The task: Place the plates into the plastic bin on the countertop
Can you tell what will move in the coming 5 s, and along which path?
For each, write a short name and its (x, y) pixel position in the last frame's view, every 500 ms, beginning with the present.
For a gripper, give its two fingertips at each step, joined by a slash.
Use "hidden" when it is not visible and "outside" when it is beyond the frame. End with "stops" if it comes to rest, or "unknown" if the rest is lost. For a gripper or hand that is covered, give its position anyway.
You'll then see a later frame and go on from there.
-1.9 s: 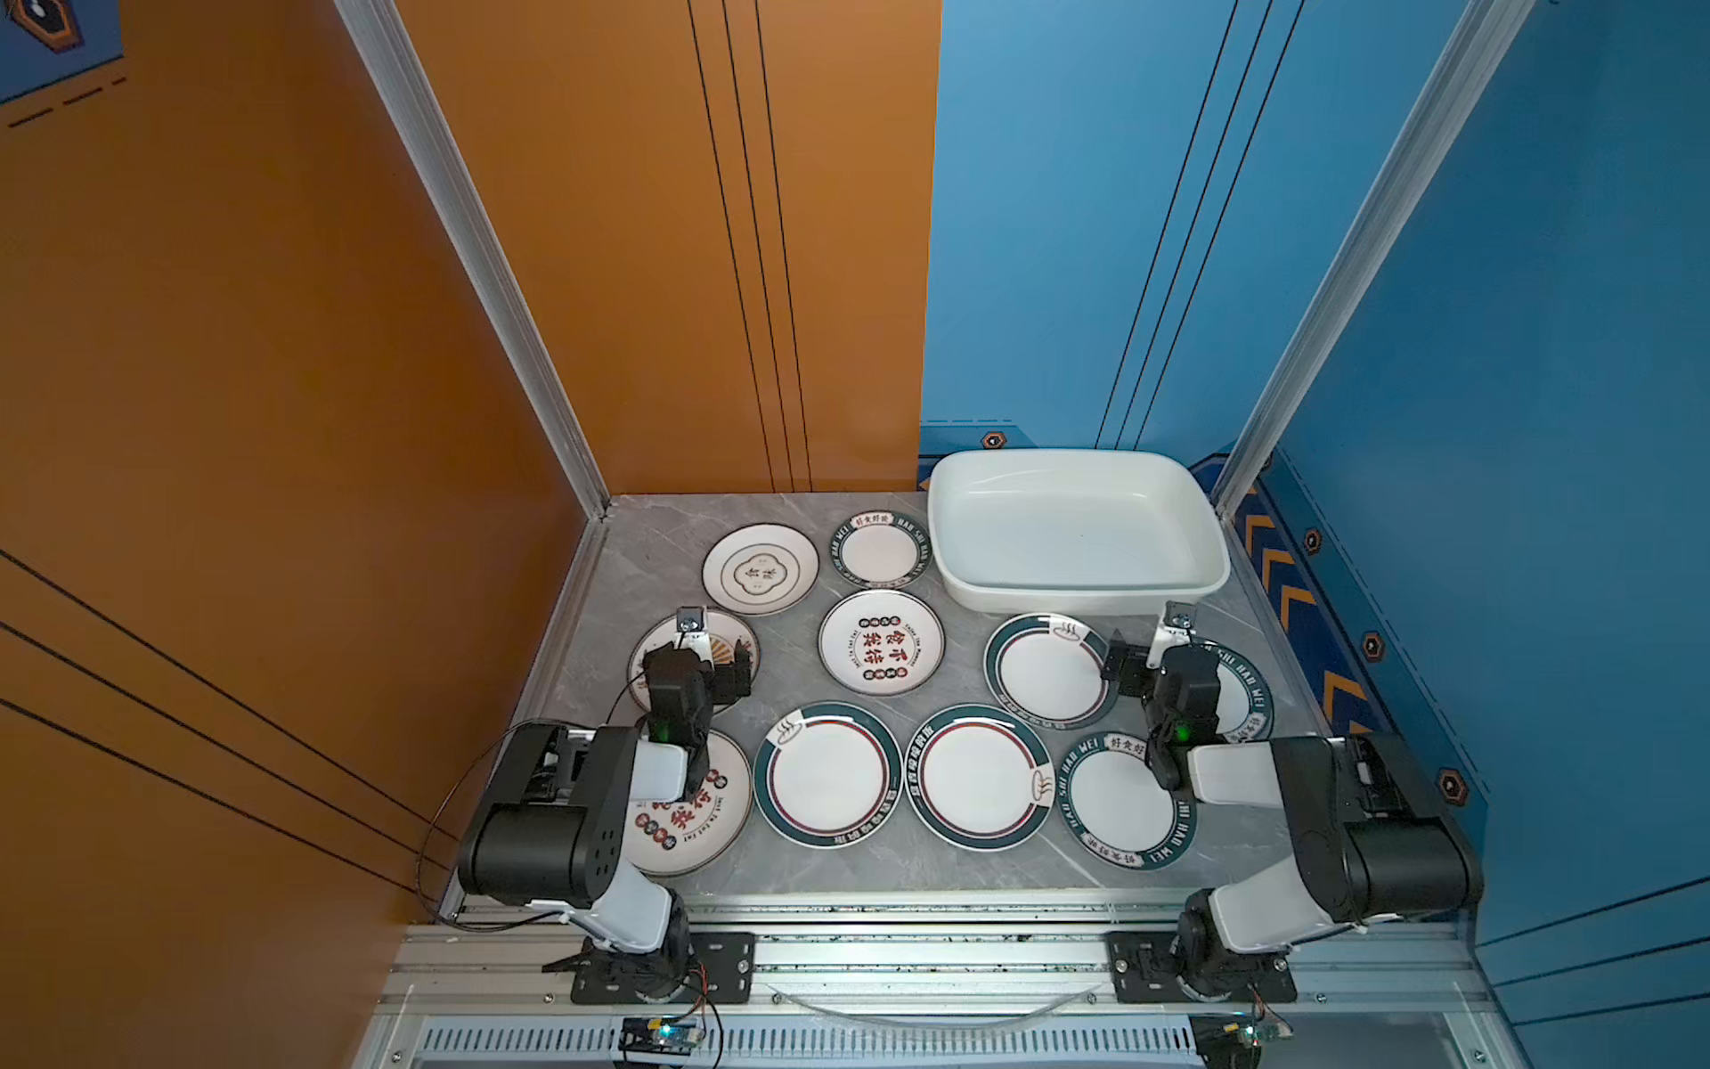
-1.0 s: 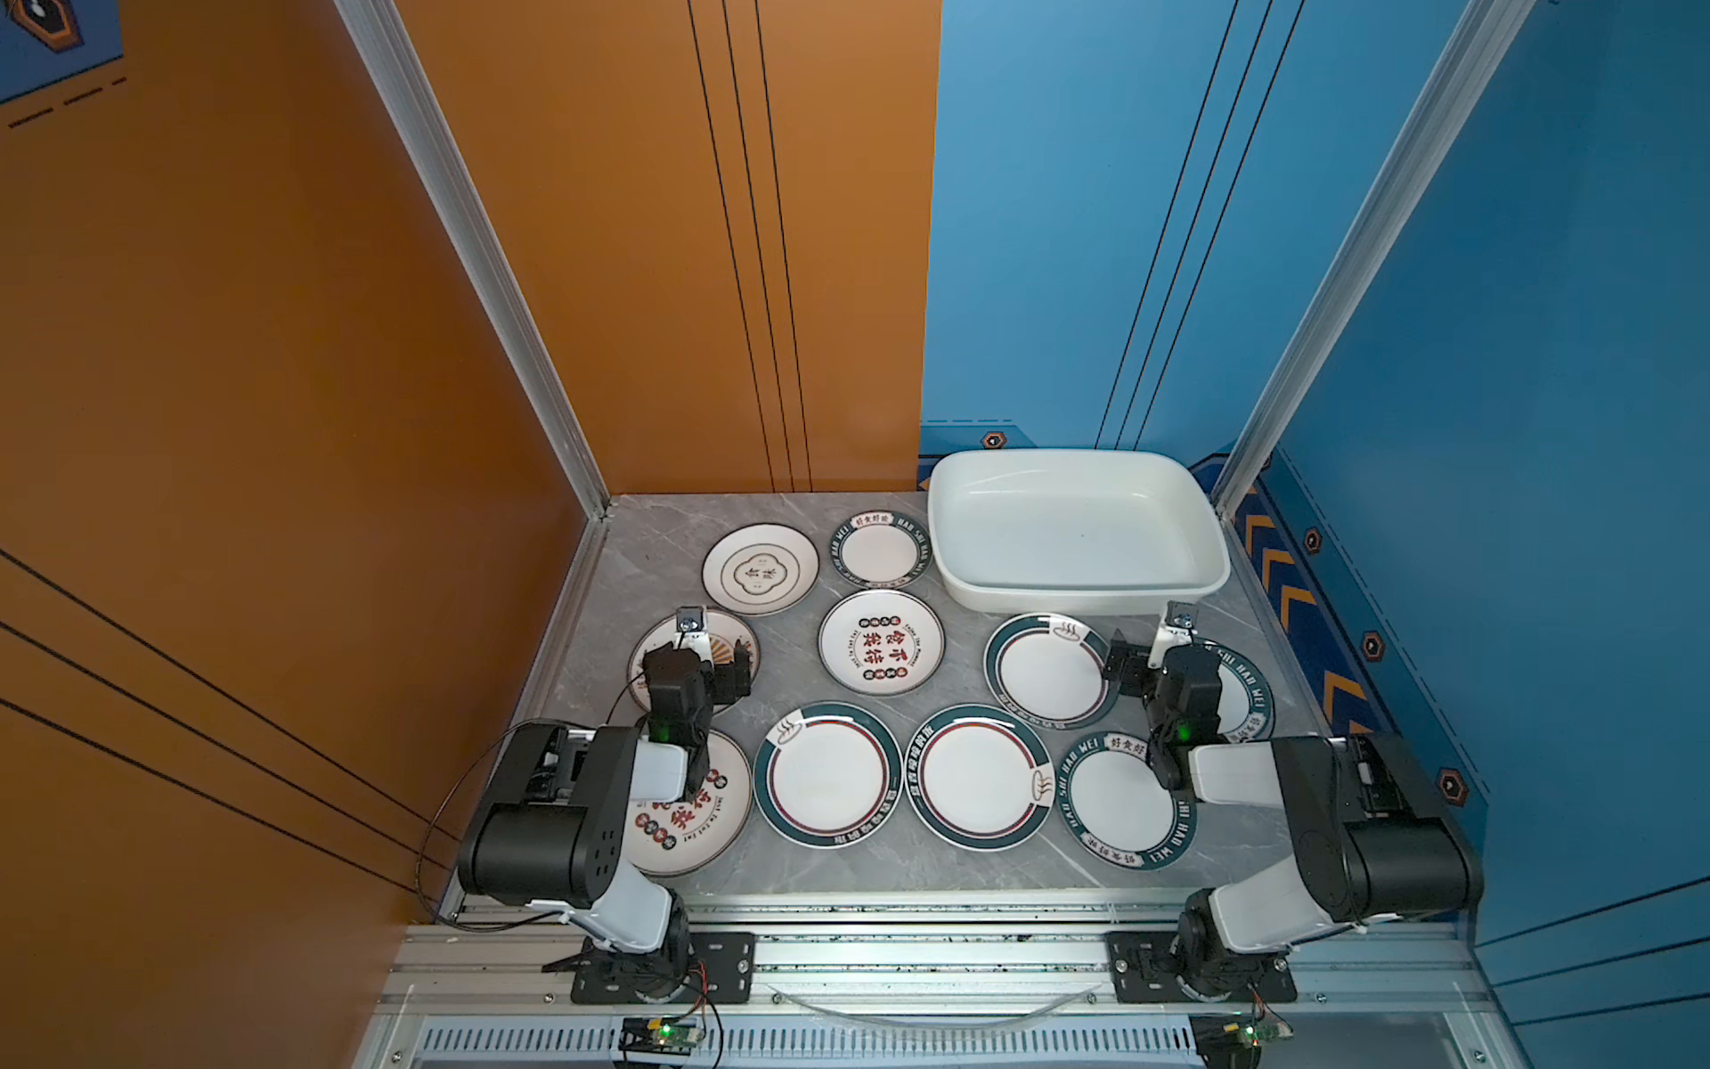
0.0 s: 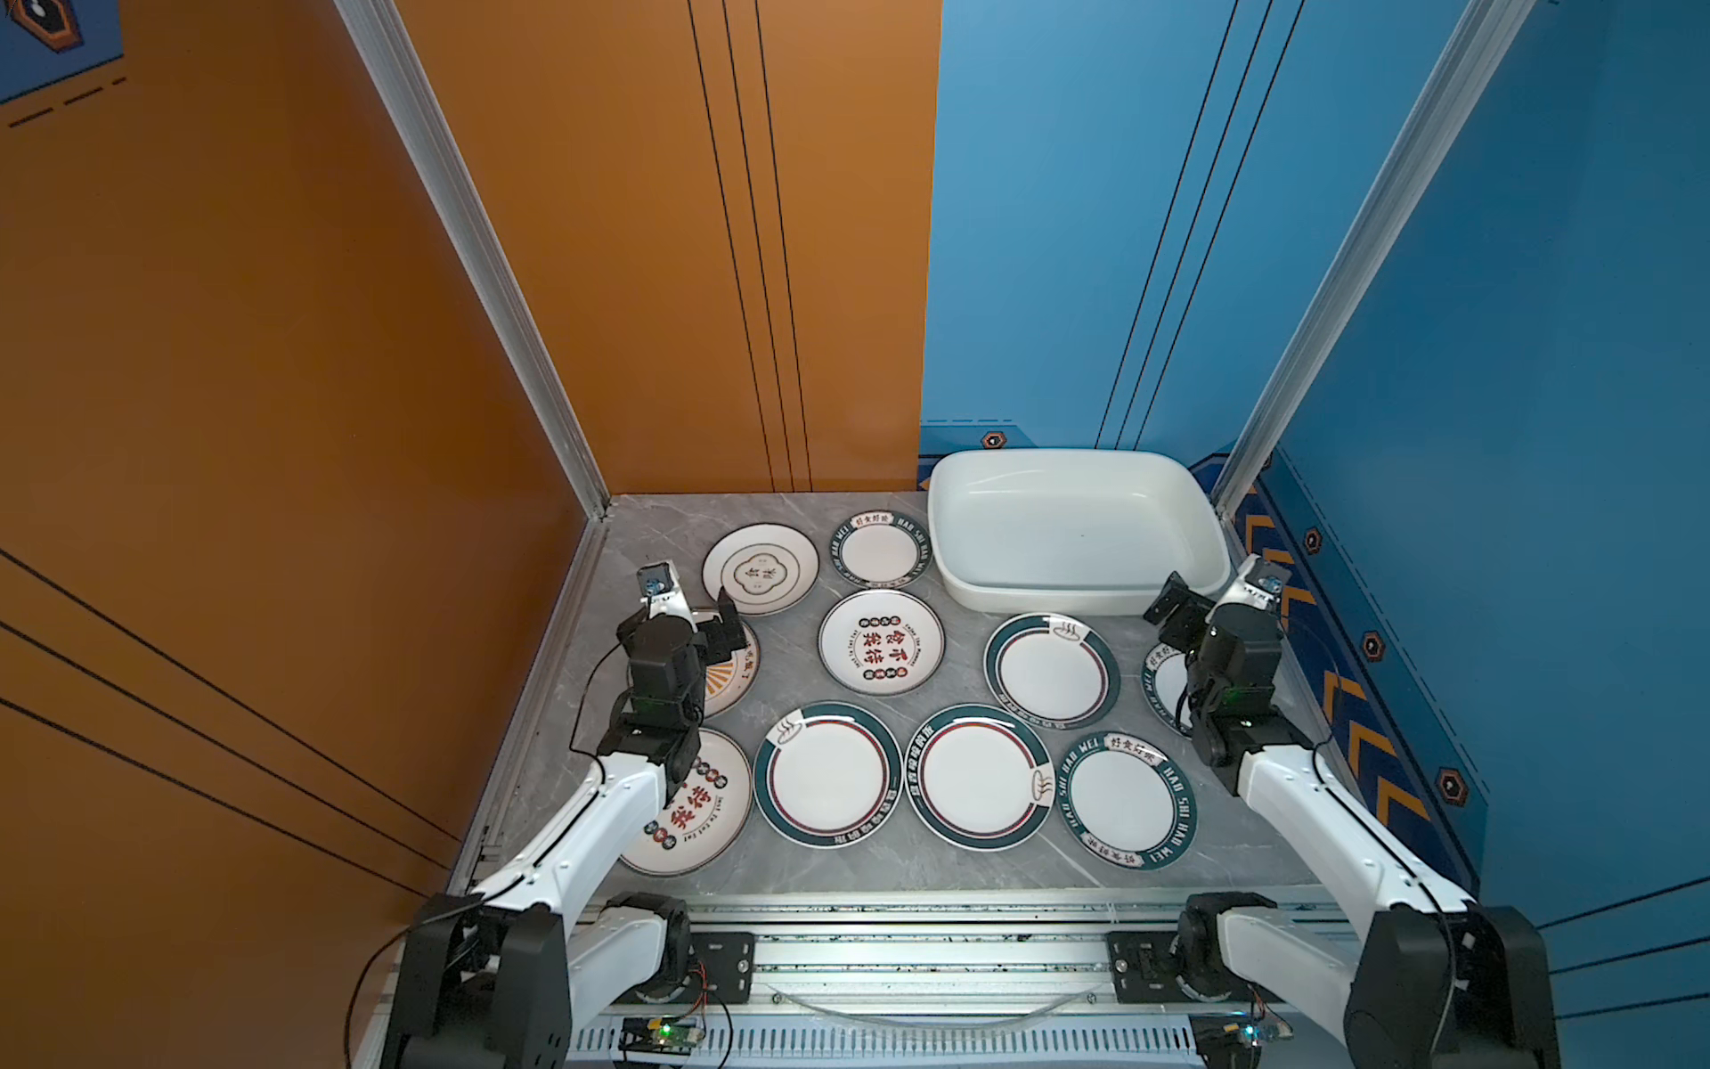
white plate with red characters: (882, 641) (882, 641) (882, 641) (882, 641) (882, 641) (883, 642) (888, 645) (888, 621) (884, 612) (887, 628) (898, 607)
robot's left gripper: (654, 607)/(724, 593) (735, 640)/(793, 624) (784, 644)/(817, 628) (808, 657)/(833, 643) (820, 657)/(835, 648) (830, 651)/(834, 648) (837, 645)/(839, 644) (829, 628)/(831, 626) (825, 620)/(827, 618) (828, 633)/(831, 631) (820, 637)/(839, 625)
robot's right gripper: (1171, 577)/(1239, 609) (1102, 636)/(1162, 660) (1088, 653)/(1148, 676) (1080, 654)/(1140, 677) (1067, 652)/(1125, 675) (1063, 650)/(1121, 673) (1056, 652)/(1114, 673) (991, 644)/(1038, 653) (934, 635)/(965, 640) (921, 637)/(928, 641) (936, 610)/(937, 612)

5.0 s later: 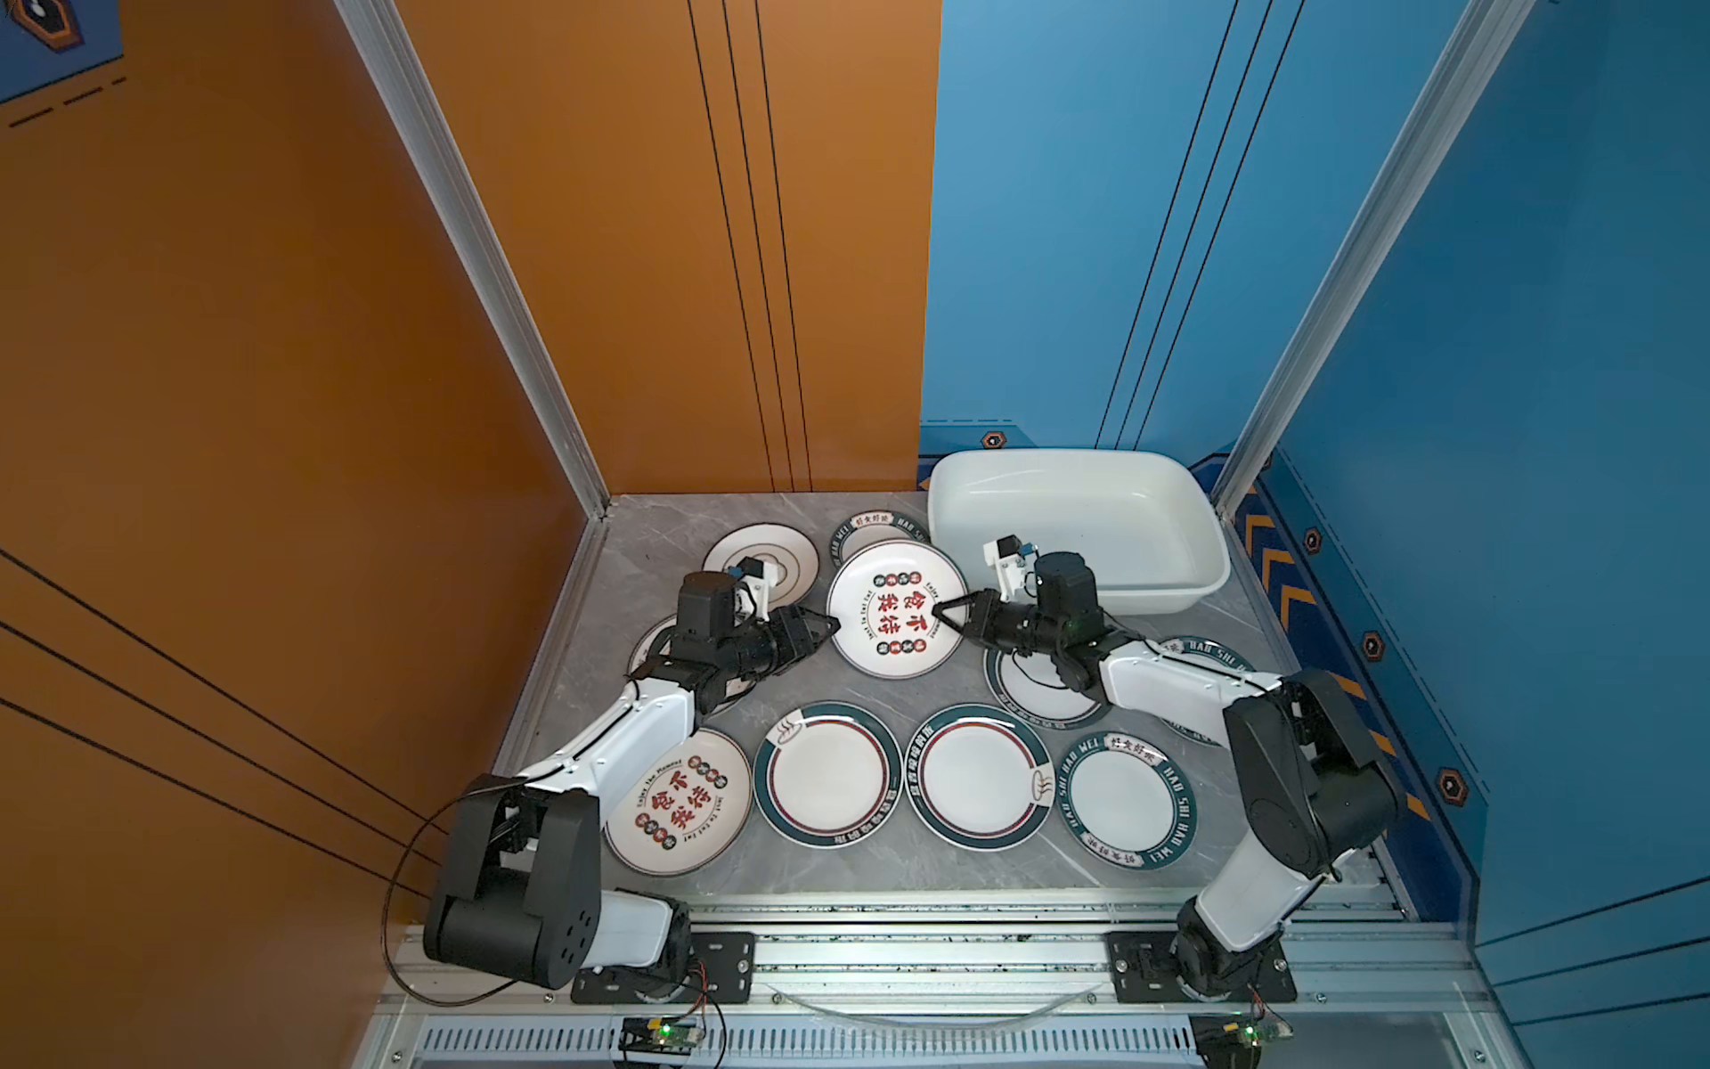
white plate with red characters: (898, 607) (996, 496) (1021, 489) (1010, 502) (1003, 511) stops
robot's left gripper: (820, 637)/(839, 625) (780, 643)/(822, 620) (756, 644)/(796, 616) (750, 645)/(790, 615) (748, 644)/(786, 613) (748, 646)/(785, 614) (751, 648)/(788, 617) (816, 639)/(860, 618) (915, 643)/(963, 638) (939, 651)/(982, 649) (961, 649)/(994, 649)
robot's right gripper: (936, 610)/(937, 612) (1046, 487)/(1048, 489) (1050, 500)/(1052, 502) (1039, 515)/(1041, 517) (1030, 523)/(1032, 526) (1024, 528)/(1032, 542) (1040, 534)/(1059, 553) (1078, 506)/(1106, 522) (1098, 603)/(1128, 620) (1114, 617)/(1144, 636) (1120, 621)/(1147, 640)

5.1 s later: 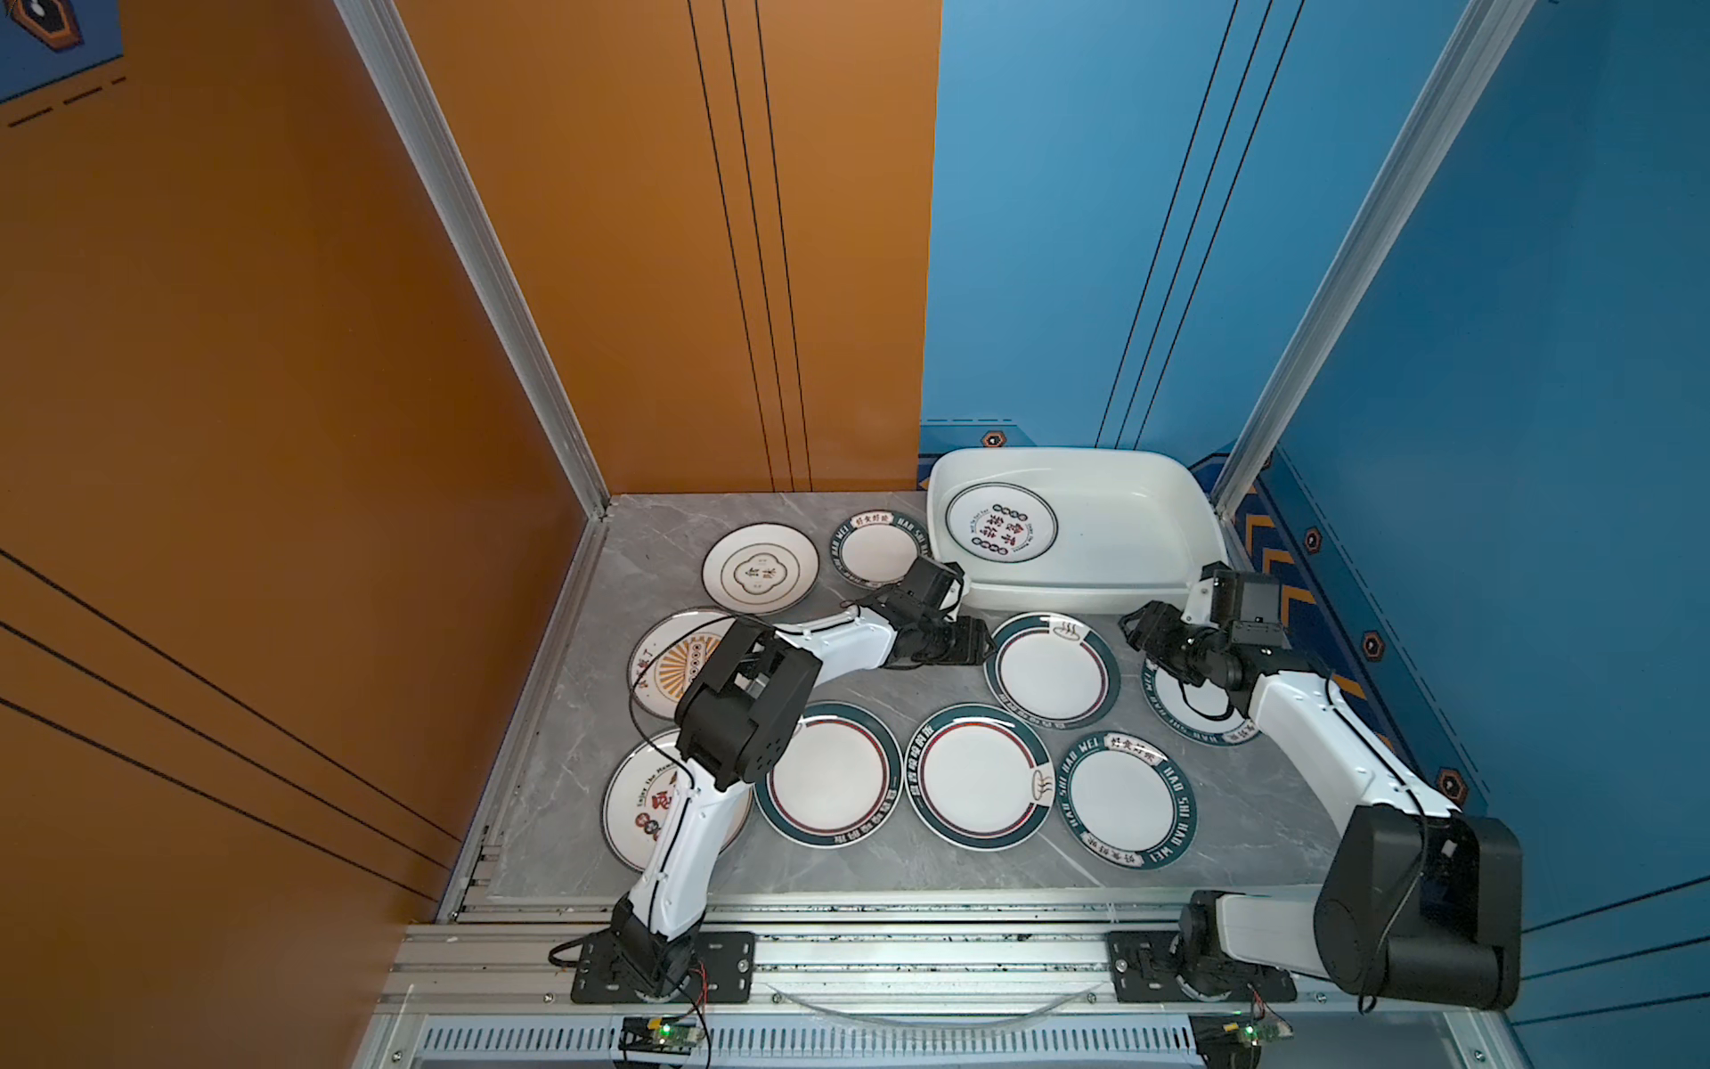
medium plate with green and red rim: (1050, 668) (1050, 668) (1054, 670) (1056, 673) (1038, 666) (1019, 647) (1016, 627) (1012, 608) (1017, 557) (1019, 503) (1001, 516)
robot's left gripper: (965, 651)/(997, 651) (987, 660)/(1007, 659) (995, 665)/(1004, 664) (1004, 661)/(1008, 661) (976, 657)/(979, 656) (961, 643)/(964, 642) (962, 634)/(964, 633) (950, 631)/(954, 629) (905, 623)/(940, 612) (847, 637)/(888, 628) (837, 640)/(880, 630)
robot's right gripper: (1120, 623)/(1148, 642) (1118, 628)/(1145, 648) (1117, 633)/(1144, 653) (1116, 643)/(1143, 664) (1113, 640)/(1142, 662) (1082, 642)/(1106, 663) (1055, 643)/(1071, 656) (1044, 634)/(1045, 636) (1056, 550)/(1058, 552) (1047, 508)/(1048, 511) (1026, 519)/(1028, 521)

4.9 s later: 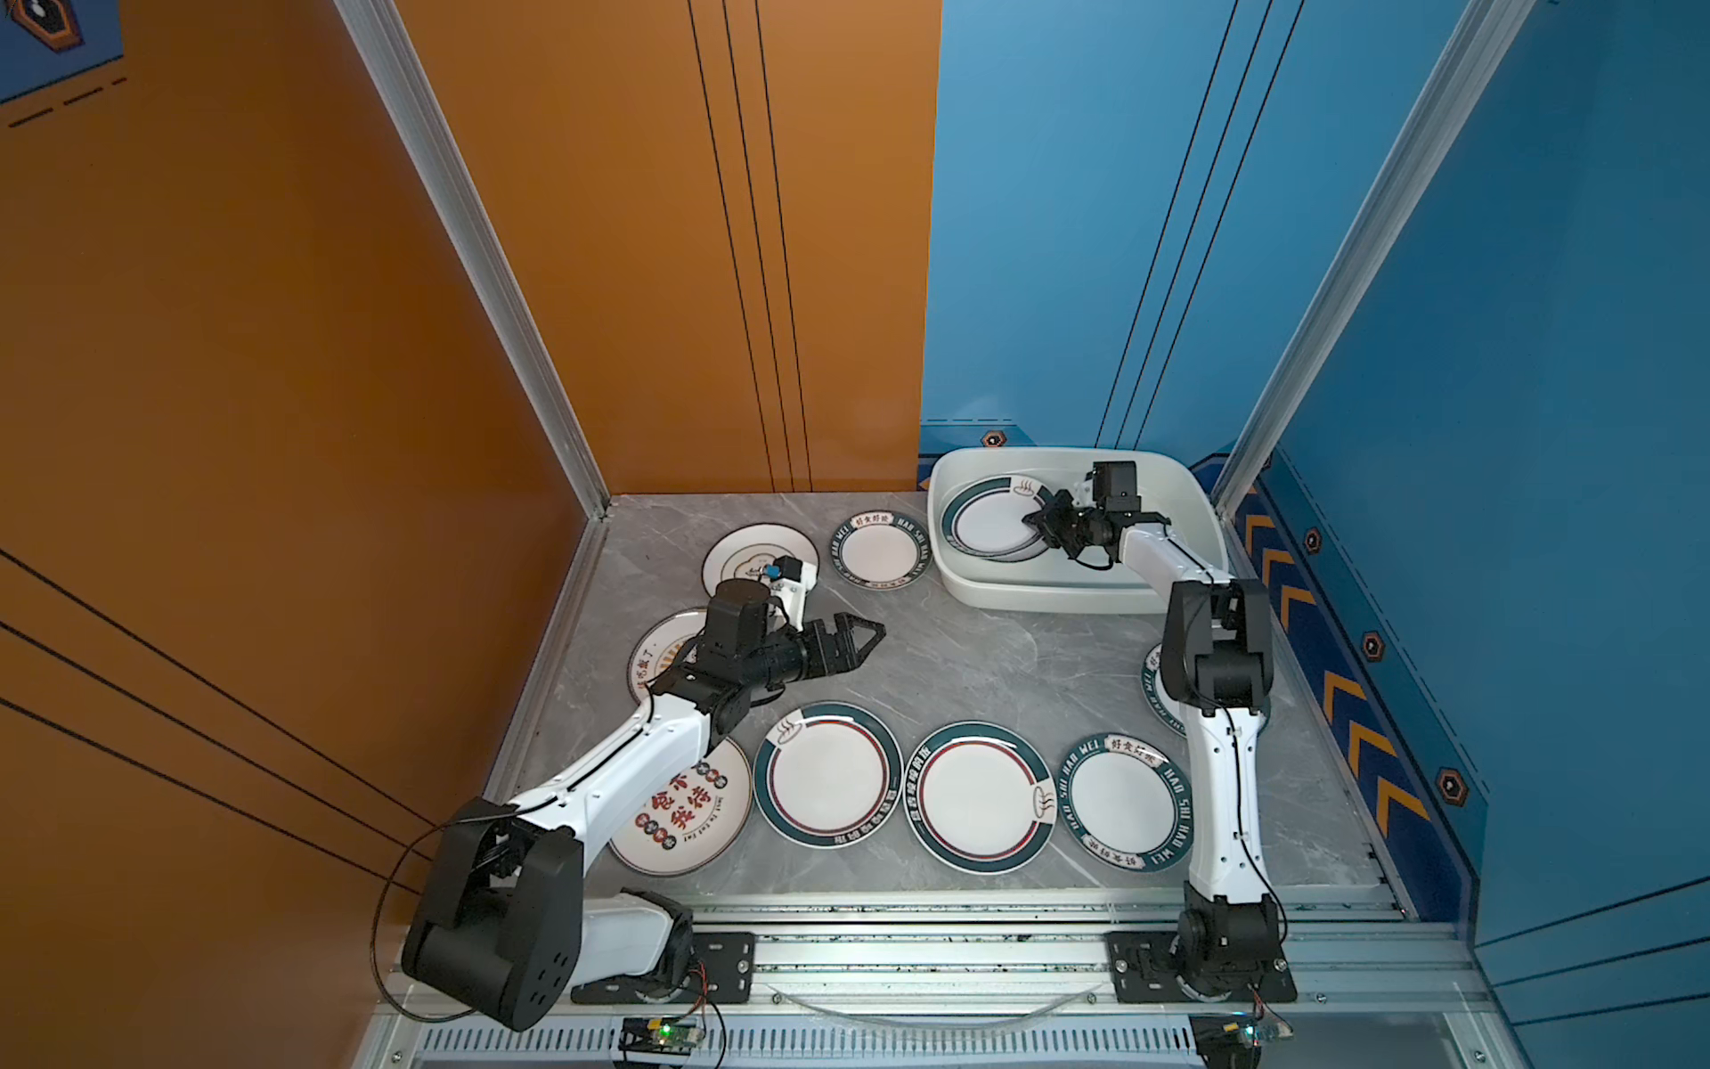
robot's left gripper: (838, 640)/(882, 630) (835, 640)/(879, 629) (836, 642)/(879, 631) (841, 651)/(886, 642) (843, 653)/(889, 646) (926, 636)/(976, 643) (1039, 666)/(1083, 687) (1097, 671)/(1144, 685) (1117, 693)/(1159, 693) (1125, 685)/(1153, 682) (1135, 685)/(1156, 681)
robot's right gripper: (1027, 520)/(1029, 522) (1026, 520)/(1029, 525) (1030, 525)/(1042, 541) (1042, 530)/(1058, 547) (1061, 529)/(1082, 543) (1102, 520)/(1128, 535) (1181, 621)/(1209, 642) (1217, 652)/(1244, 676) stops

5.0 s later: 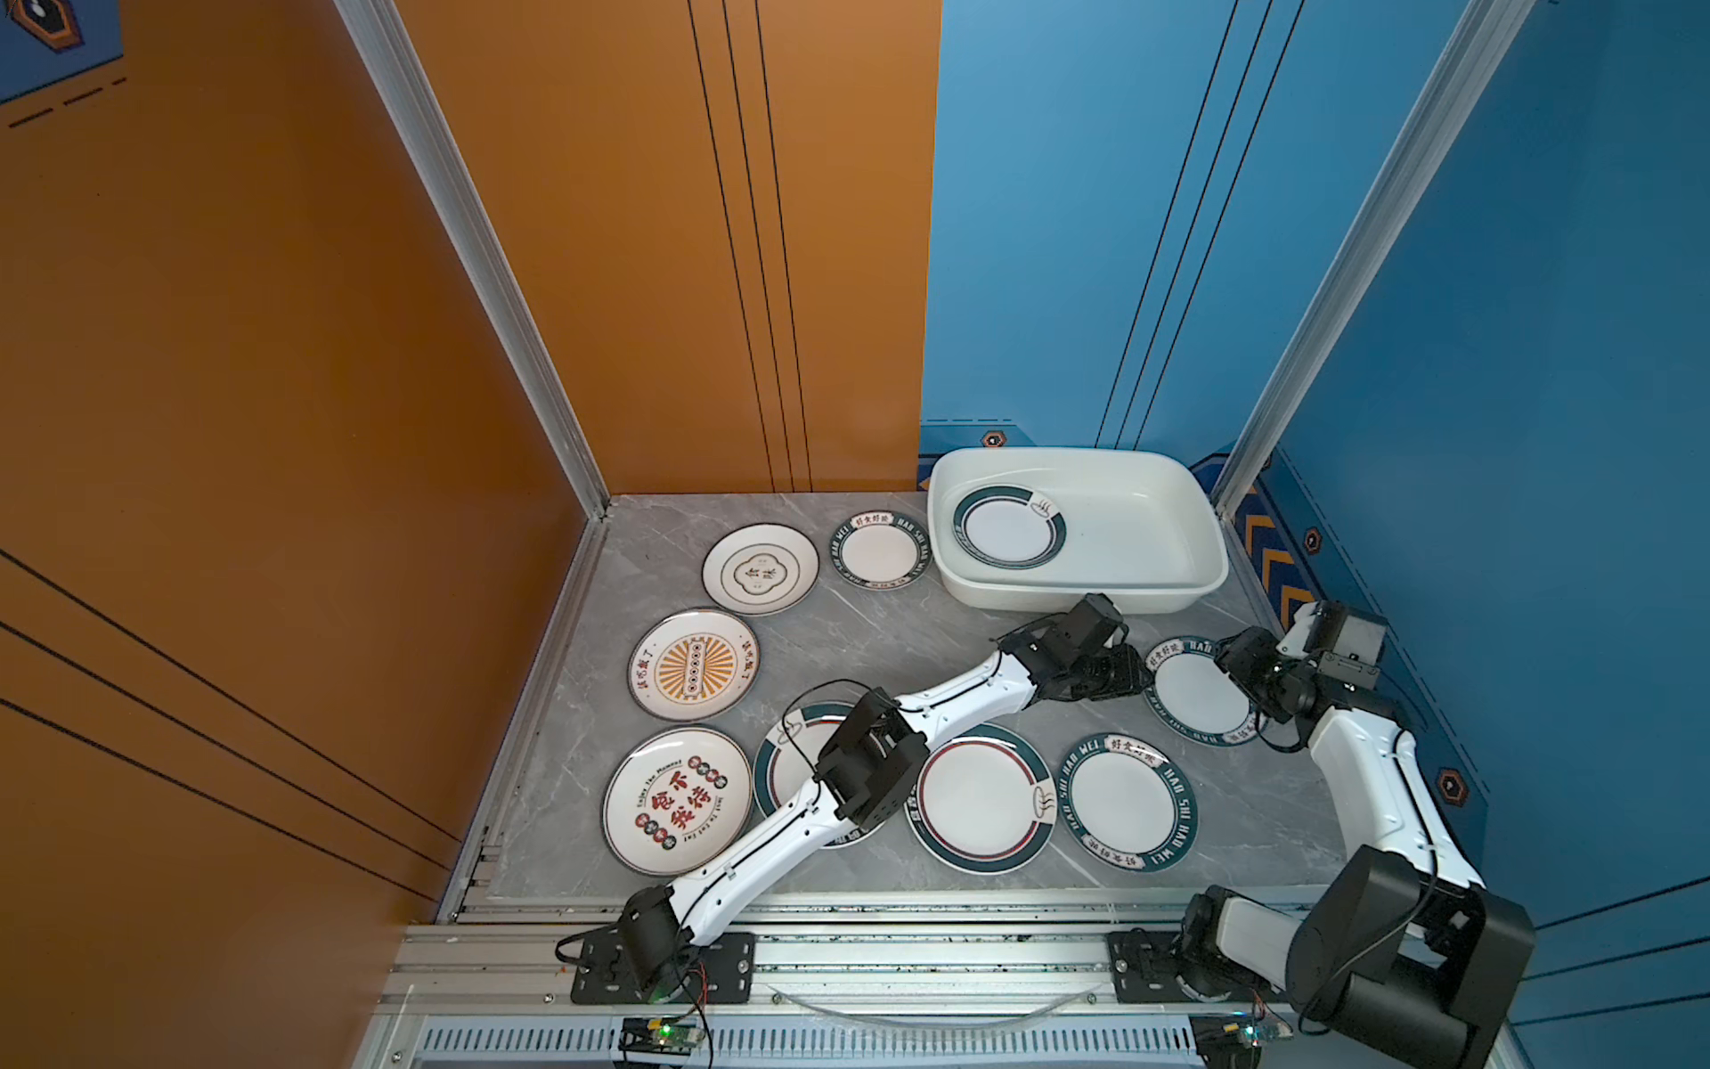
small plate with lettered green rim: (1208, 690) (1208, 690) (1208, 690) (1210, 692) (1153, 681) (1096, 670) (1044, 660) (1000, 630) (991, 621) (1025, 594) (1080, 551)
robot's left gripper: (1135, 685)/(1156, 681) (1144, 687)/(1160, 684) (1149, 687)/(1156, 685) (1154, 684)/(1156, 684) (1121, 692)/(1124, 691) (1047, 662)/(1049, 661) (993, 650)/(995, 649) (937, 622)/(939, 621) (936, 620)/(938, 619) (929, 623)/(942, 616) (922, 621)/(948, 609)
robot's right gripper: (1218, 645)/(1241, 669) (1217, 645)/(1240, 670) (1215, 646)/(1238, 672) (1215, 646)/(1238, 671) (1211, 644)/(1234, 669) (1192, 636)/(1215, 659) (1155, 630)/(1181, 655) (1057, 623)/(1078, 643) (1011, 621)/(1015, 627) (1018, 610)/(1020, 613) (1121, 520)/(1124, 523)

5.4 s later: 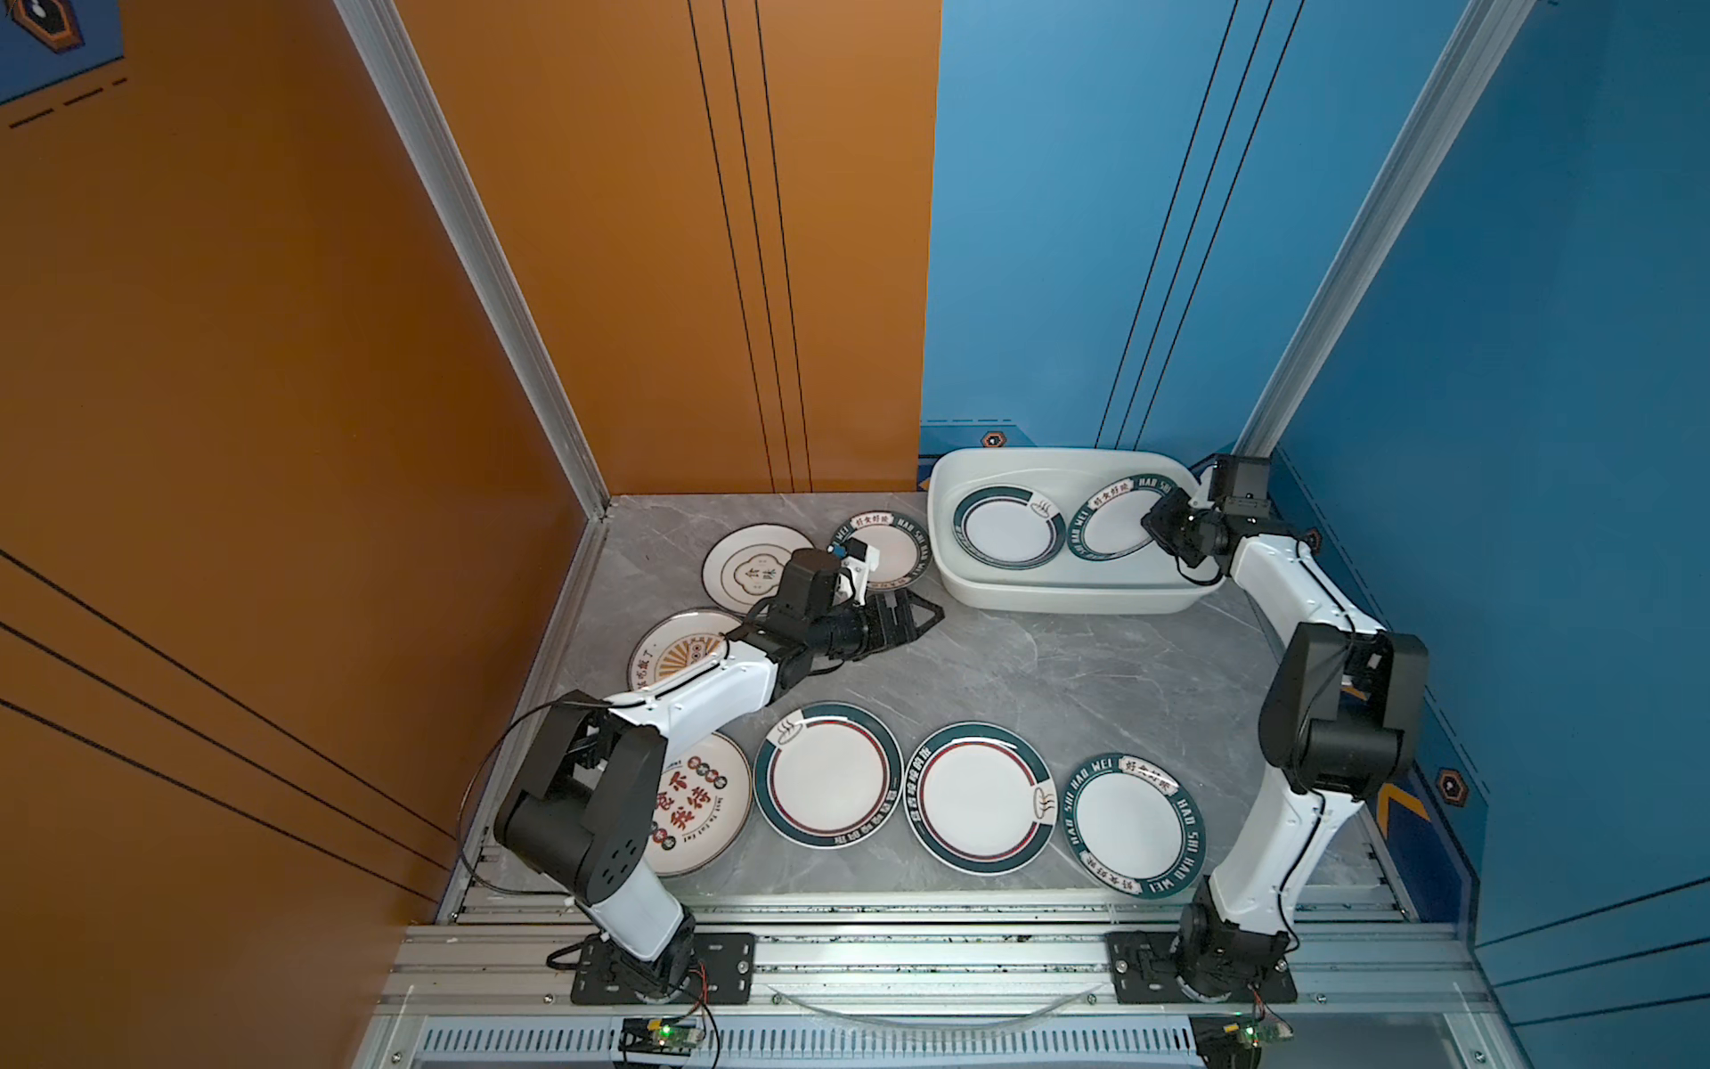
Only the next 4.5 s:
small plate with lettered green rim: (1125, 516) (1128, 531) (1126, 546) stops
robot's right gripper: (1146, 518)/(1150, 522) (1145, 545)/(1148, 549) (1144, 552)/(1154, 566) (1160, 545)/(1175, 561) (1169, 500)/(1195, 513) (1037, 653)/(1061, 658) (1009, 712)/(1029, 716) (997, 735)/(1017, 737) (996, 744)/(1013, 746) (1000, 748)/(1006, 748)

